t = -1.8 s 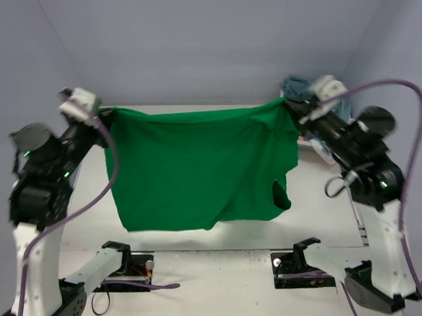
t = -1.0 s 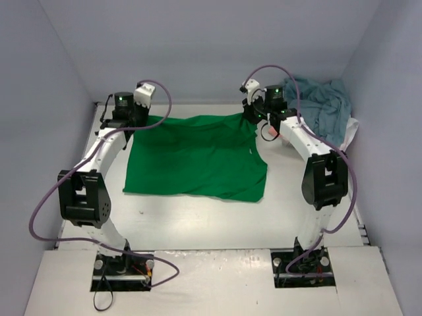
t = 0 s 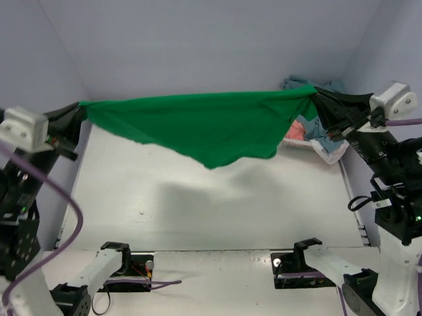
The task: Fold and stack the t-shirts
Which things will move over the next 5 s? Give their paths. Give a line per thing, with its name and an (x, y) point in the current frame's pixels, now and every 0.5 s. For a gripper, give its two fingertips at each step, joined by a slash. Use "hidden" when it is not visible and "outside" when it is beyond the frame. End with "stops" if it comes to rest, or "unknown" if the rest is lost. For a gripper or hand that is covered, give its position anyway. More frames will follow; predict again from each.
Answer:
green t-shirt: (208, 122) (209, 158) (209, 180) (210, 180) (209, 179) (208, 178) (208, 178) (208, 177) (209, 177) (210, 174) (211, 172)
robot's left gripper: (91, 98)/(91, 98) (112, 114)/(112, 114) (153, 136)/(153, 136) (152, 129)/(152, 129) (149, 130)/(149, 130) (151, 129)/(151, 129) (151, 127)/(151, 127) (151, 127)/(151, 127) (152, 130)/(152, 130) (152, 134)/(152, 134) (153, 136)/(153, 136)
robot's right gripper: (310, 84)/(310, 84) (289, 85)/(289, 85) (246, 122)/(246, 122) (239, 119)/(239, 119) (225, 131)/(233, 126) (230, 136)/(237, 131) (227, 143)/(233, 137) (227, 136)/(232, 131) (234, 130)/(234, 130) (233, 115)/(233, 115) (235, 115)/(241, 111)

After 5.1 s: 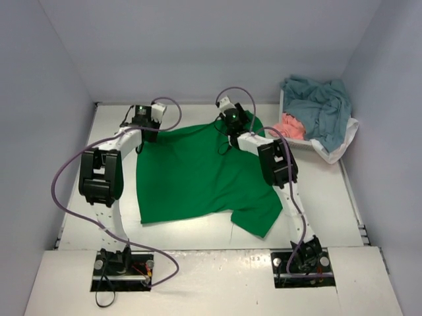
robot's left gripper: (153, 139)/(153, 139) (144, 129)/(154, 132) (144, 144)/(154, 148) (148, 171)/(156, 177) (151, 153)/(159, 159) (157, 147)/(163, 151) (145, 134)/(152, 137) (139, 138)/(147, 141) (145, 164)/(153, 170) (146, 185)/(153, 192) (148, 184)/(154, 191)
robot's right gripper: (238, 118)/(245, 114) (245, 101)/(255, 97) (248, 170)/(254, 162) (253, 178)/(259, 170) (250, 181)/(250, 180) (247, 184)/(247, 184) (245, 184)/(245, 184) (245, 186)/(245, 186) (251, 202)/(254, 193) (244, 213)/(244, 196) (245, 231)/(242, 214)

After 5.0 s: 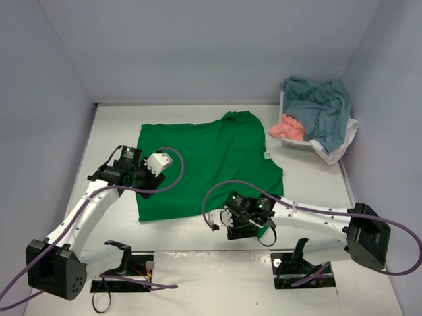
green t-shirt: (210, 170) (210, 170) (210, 170) (209, 169) (209, 168) (209, 166) (210, 164) (208, 158) (209, 157) (210, 156) (209, 153)
robot's left gripper: (148, 184)/(154, 191) (152, 186)/(158, 192) (155, 194)/(160, 202) (154, 211)/(156, 220) (154, 213)/(157, 222) (156, 211)/(157, 213) (156, 197)/(156, 197) (155, 191)/(155, 191) (153, 191)/(153, 191) (152, 183)/(152, 183) (155, 172)/(155, 172)
robot's right gripper: (245, 231)/(242, 214) (247, 231)/(245, 220) (245, 226)/(245, 226) (244, 216)/(244, 216) (242, 210)/(242, 210) (242, 210)/(242, 210) (244, 202)/(244, 202) (250, 177)/(250, 177) (253, 168)/(253, 168) (247, 160)/(247, 160) (248, 152)/(248, 152)

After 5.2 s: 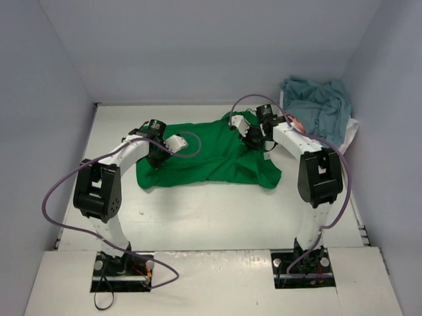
robot's left gripper: (158, 167)/(158, 167) (155, 166)/(158, 170) (154, 167)/(157, 171) (153, 165)/(158, 170) (153, 167)/(157, 173) (153, 167)/(157, 173) (153, 168)/(157, 173) (145, 161)/(150, 167) (140, 147)/(146, 152) (143, 153)/(149, 158) (148, 163)/(154, 167)
robot's right gripper: (249, 149)/(249, 149) (245, 150)/(249, 142) (249, 151)/(254, 141) (244, 177)/(248, 167) (245, 176)/(248, 168) (251, 163)/(252, 161) (257, 153)/(259, 151) (256, 154)/(259, 150) (254, 159)/(257, 155) (250, 165)/(253, 161) (251, 168)/(254, 164)

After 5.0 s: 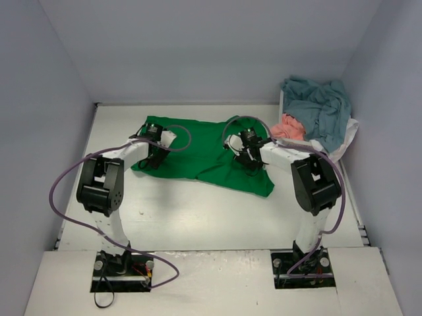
robot's left gripper: (148, 163)/(154, 167) (149, 174)/(154, 179) (143, 185)/(148, 191) (146, 149)/(152, 154) (144, 149)/(150, 153) (143, 140)/(149, 144) (142, 138)/(148, 142) (143, 139)/(149, 143) (143, 140)/(149, 144) (139, 135)/(145, 138) (150, 125)/(156, 128)
robot's right gripper: (251, 168)/(254, 164) (256, 179)/(258, 175) (256, 187)/(258, 182) (249, 144)/(256, 136) (239, 144)/(245, 137) (233, 132)/(239, 125) (232, 133)/(237, 128) (234, 129)/(240, 123) (235, 124)/(237, 122) (235, 126)/(235, 126) (236, 128)/(236, 128)

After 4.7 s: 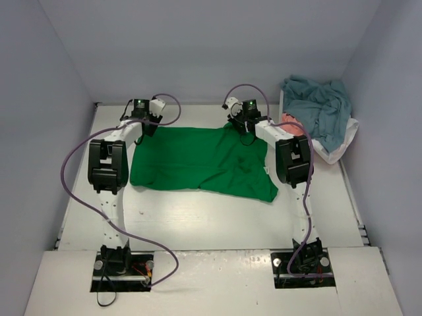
green t-shirt: (206, 161) (206, 161) (206, 161) (205, 161) (205, 162) (203, 162) (202, 165) (202, 170) (202, 173) stops
robot's left gripper: (144, 128)/(150, 131) (147, 127)/(152, 129) (147, 130)/(153, 133) (150, 133)/(153, 134) (151, 136)/(151, 136) (147, 127)/(147, 127) (145, 141)/(145, 141) (143, 146)/(143, 146) (143, 157)/(143, 157) (141, 161)/(142, 161) (139, 164)/(145, 167)
robot's right gripper: (236, 128)/(236, 128) (236, 129)/(236, 129) (235, 129)/(235, 129) (234, 129)/(234, 129) (235, 132)/(235, 132) (240, 124)/(240, 124) (235, 136)/(235, 136) (242, 153)/(242, 153) (247, 161)/(247, 161) (237, 180)/(237, 179) (238, 178)/(239, 167)

